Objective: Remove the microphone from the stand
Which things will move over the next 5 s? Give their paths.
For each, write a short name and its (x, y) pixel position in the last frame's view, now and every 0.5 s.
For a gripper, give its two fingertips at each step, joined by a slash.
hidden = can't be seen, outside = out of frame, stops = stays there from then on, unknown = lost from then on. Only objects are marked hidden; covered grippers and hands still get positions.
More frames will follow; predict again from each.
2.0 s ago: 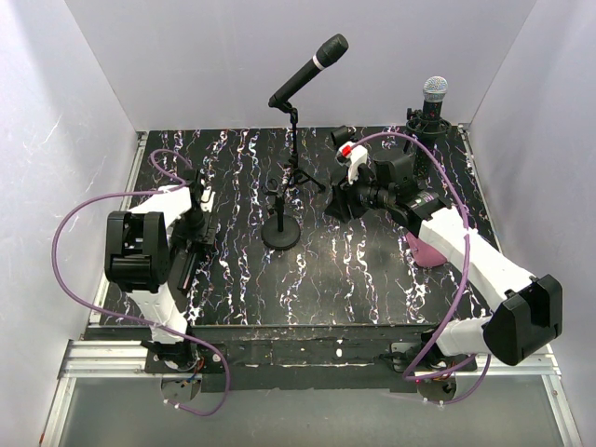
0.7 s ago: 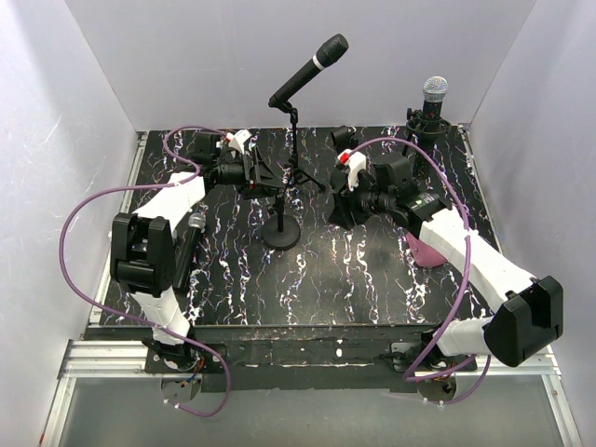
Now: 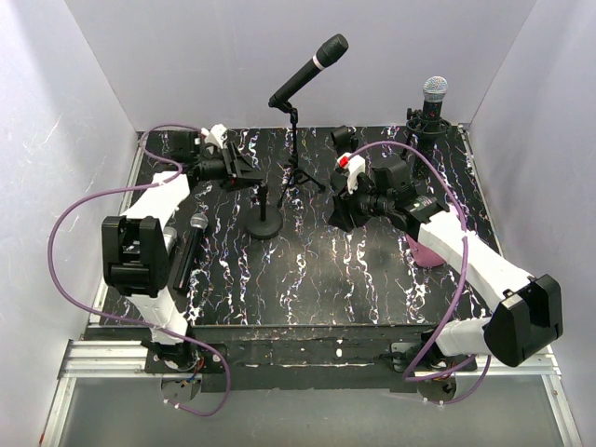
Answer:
black round-base mic stand: (264, 210) (207, 175) stops
black microphone with white band: (310, 70) (310, 70) (310, 70) (310, 70) (310, 70) (310, 68) (308, 69) (304, 71) (303, 72) (314, 61) (328, 54)
robot's left gripper: (256, 182)/(262, 176) (200, 147)/(206, 141) (188, 144)/(205, 135) (216, 91)/(236, 99) (247, 96)/(265, 115) (279, 107)/(294, 129) (264, 104)/(286, 123) (277, 90)/(294, 107) (285, 100)/(300, 114) (290, 102)/(303, 115) (285, 118)/(302, 132)
robot's right gripper: (329, 221)/(340, 210) (329, 221)/(340, 210) (313, 177)/(327, 165) (306, 122)/(323, 111) (314, 68)/(331, 62) (319, 54)/(331, 52) (312, 56)/(323, 51) (305, 65)/(316, 58) (308, 64)/(319, 56) (326, 57)/(337, 50) (331, 43)/(343, 35)

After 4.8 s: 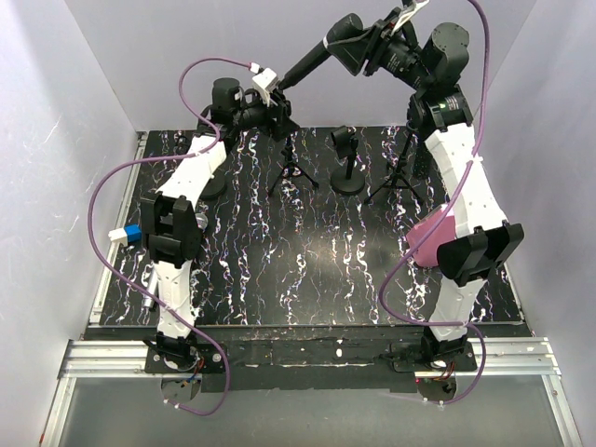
black microphone with white band: (322, 51) (339, 59) (330, 129) (311, 142) (291, 158) (258, 205) (226, 252) (213, 264) (207, 265) (204, 266) (210, 264)
robot's left gripper: (287, 114)/(301, 127) (274, 114)/(294, 131) (296, 122)/(303, 148) (329, 150)/(331, 159) (302, 164)/(305, 171) (247, 243)/(254, 246) (212, 268)/(225, 270) (213, 271)/(222, 272) (193, 268)/(215, 270) (198, 249)/(222, 253) (242, 185)/(262, 194)
robot's right gripper: (330, 44)/(342, 36) (346, 54)/(358, 43) (332, 131)/(339, 120) (320, 133)/(325, 121) (328, 177)/(339, 159) (336, 212)/(350, 197) (336, 211)/(350, 197) (336, 209)/(351, 196) (336, 209)/(351, 196) (349, 203)/(366, 184) (355, 168)/(374, 148)

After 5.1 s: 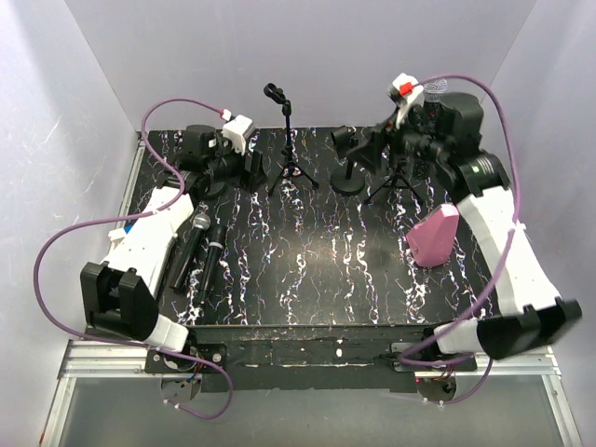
black tripod stand with mic clip: (290, 145) (290, 145) (290, 145) (290, 147) (300, 173) (309, 202) (310, 205) (310, 203) (309, 200) (305, 201) (304, 203)
robot's left gripper: (248, 168)/(268, 178) (243, 180)/(263, 193) (240, 192)/(260, 210) (237, 195)/(257, 215) (237, 183)/(258, 205) (254, 149)/(264, 182) (280, 153)/(280, 175) (293, 160)/(292, 169) (292, 163)/(291, 169) (282, 156)/(283, 162) (277, 156)/(279, 162)
robot's right gripper: (346, 153)/(364, 134) (293, 118)/(309, 98) (272, 115)/(289, 98) (276, 107)/(284, 98) (284, 138)/(287, 125) (294, 178)/(293, 164) (293, 184)/(291, 171) (293, 185)/(291, 172) (300, 184)/(305, 163) (320, 200)/(328, 196) (311, 202)/(317, 200)

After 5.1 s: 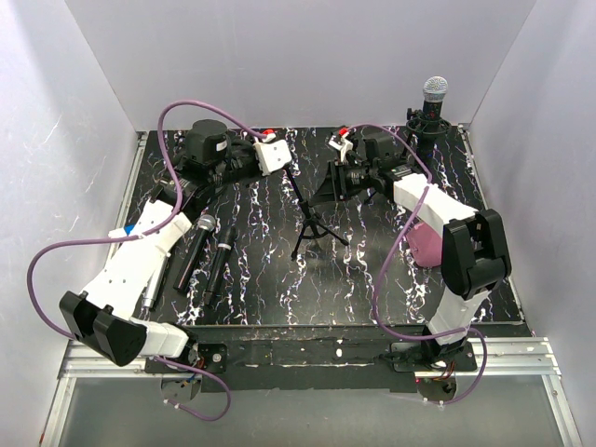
black tripod stand with mic clip: (304, 203) (304, 203) (302, 203) (303, 205) (302, 205) (302, 206) (301, 206) (305, 211) (302, 210) (308, 213) (310, 214)
robot's right gripper: (309, 201)/(315, 200) (308, 201)/(311, 201) (307, 204)/(309, 201) (311, 232)/(311, 232) (313, 203)/(319, 187) (307, 208)/(314, 202) (306, 210)/(309, 207) (312, 216)/(312, 213) (307, 216)/(308, 201) (314, 210)/(323, 187) (309, 217)/(319, 208)

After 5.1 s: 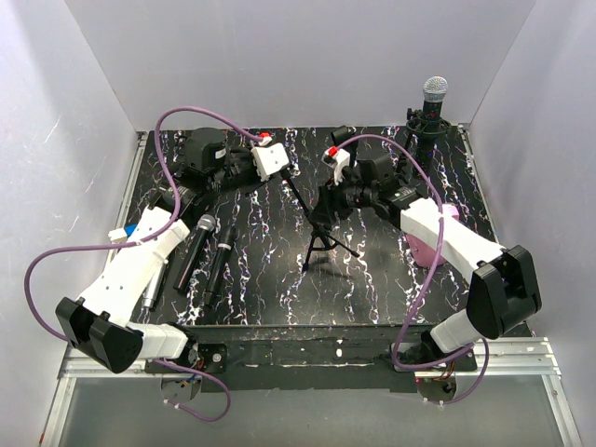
black tripod stand with mic clip: (310, 214) (310, 214) (310, 214) (310, 215) (312, 222) (282, 226) (279, 230) stops
robot's left gripper: (276, 166)/(278, 172) (276, 166)/(278, 171) (277, 167)/(279, 173) (277, 168)/(279, 173) (291, 175)/(297, 201) (288, 189)/(298, 217) (249, 198)/(273, 204) (243, 219)/(266, 220) (239, 217)/(261, 221) (247, 225)/(266, 219) (259, 237)/(269, 224)
robot's right gripper: (310, 216)/(320, 208) (332, 229)/(341, 223) (317, 211)/(332, 200) (316, 216)/(332, 208) (333, 231)/(349, 217) (346, 247)/(359, 229) (336, 224)/(348, 208) (298, 218)/(305, 202) (294, 220)/(299, 208) (298, 221)/(298, 220) (297, 220)/(298, 219)

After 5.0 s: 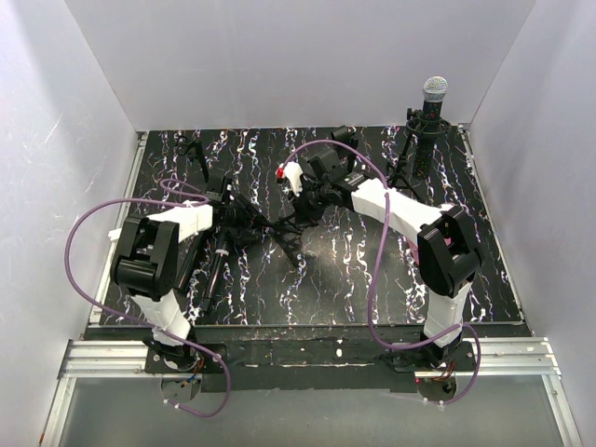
black tripod stand with mic clip: (278, 231) (278, 228) (278, 217) (280, 169) (270, 147) stops
robot's left gripper: (259, 237)/(269, 224) (269, 223)/(273, 217) (276, 207)/(277, 206) (279, 160)/(281, 160) (269, 143)/(273, 146) (250, 139)/(273, 152) (297, 152)/(314, 181) (316, 172)/(324, 205) (330, 178)/(333, 213) (324, 179)/(328, 214) (323, 180)/(327, 215)
robot's right gripper: (297, 220)/(298, 219) (296, 221)/(296, 220) (309, 238)/(317, 223) (331, 247)/(340, 230) (332, 247)/(341, 231) (341, 238)/(352, 222) (416, 168)/(449, 157) (431, 127)/(462, 124) (420, 111)/(444, 109) (420, 110)/(441, 106) (422, 117)/(437, 113)

